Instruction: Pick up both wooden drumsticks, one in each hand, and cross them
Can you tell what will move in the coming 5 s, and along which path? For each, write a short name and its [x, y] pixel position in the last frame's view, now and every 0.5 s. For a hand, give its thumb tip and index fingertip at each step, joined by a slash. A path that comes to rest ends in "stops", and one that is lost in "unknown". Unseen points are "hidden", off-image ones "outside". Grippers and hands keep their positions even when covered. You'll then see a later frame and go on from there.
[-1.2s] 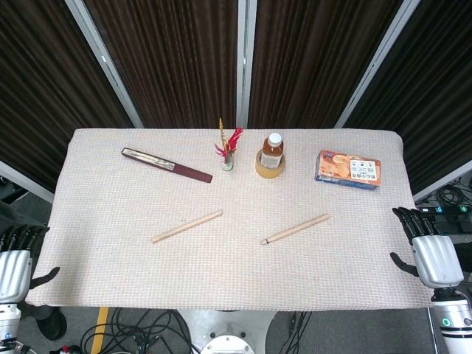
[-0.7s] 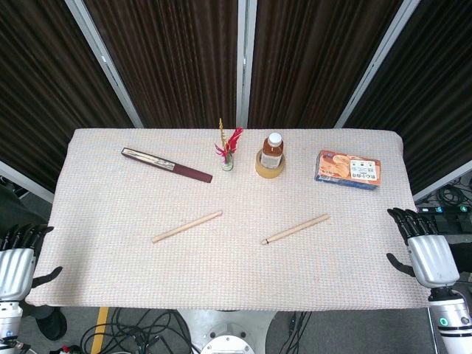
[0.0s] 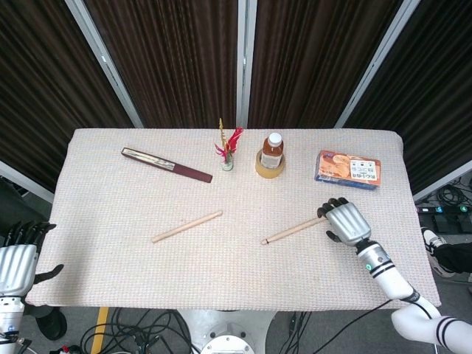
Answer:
wooden drumstick with black mark: [295, 229] [295, 229] [295, 229] [294, 228] [300, 213] [321, 200] [331, 198] [329, 199] [329, 201] [328, 202] [326, 207]
left robot hand: [63, 265]/[55, 226] [63, 265]/[56, 225] [63, 264]/[54, 224] [62, 263]/[55, 223] [90, 247]/[89, 212] [140, 240]/[144, 214] [165, 242]/[168, 222] [166, 241]/[169, 226] [165, 240]/[167, 228] [165, 239]/[167, 229] [169, 237]/[170, 227]
right robot hand: [327, 232]/[319, 216] [314, 228]/[308, 216] [310, 227]/[305, 219] [309, 227]/[305, 220] [318, 214]/[315, 206] [343, 204]/[341, 195] [353, 203]/[351, 194] [351, 204]/[349, 196] [350, 205]/[349, 197] [350, 206]/[348, 199] [346, 212]/[344, 204]

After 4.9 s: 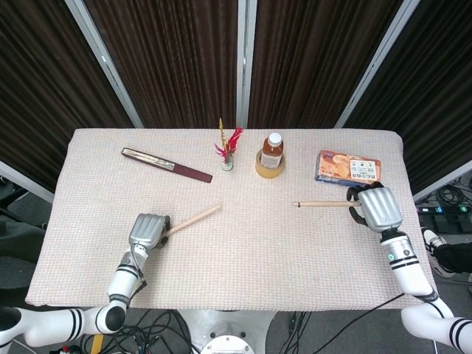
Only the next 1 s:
wooden drumstick with black mark: [329, 204] [313, 220] [266, 225]
plain wooden drumstick: [187, 223] [200, 212] [222, 210]
left robot hand: [167, 238]/[167, 229] [178, 231]/[179, 220] [196, 226]/[199, 215]
right robot hand: [350, 208]/[349, 200] [328, 227]/[326, 218] [279, 233]/[278, 225]

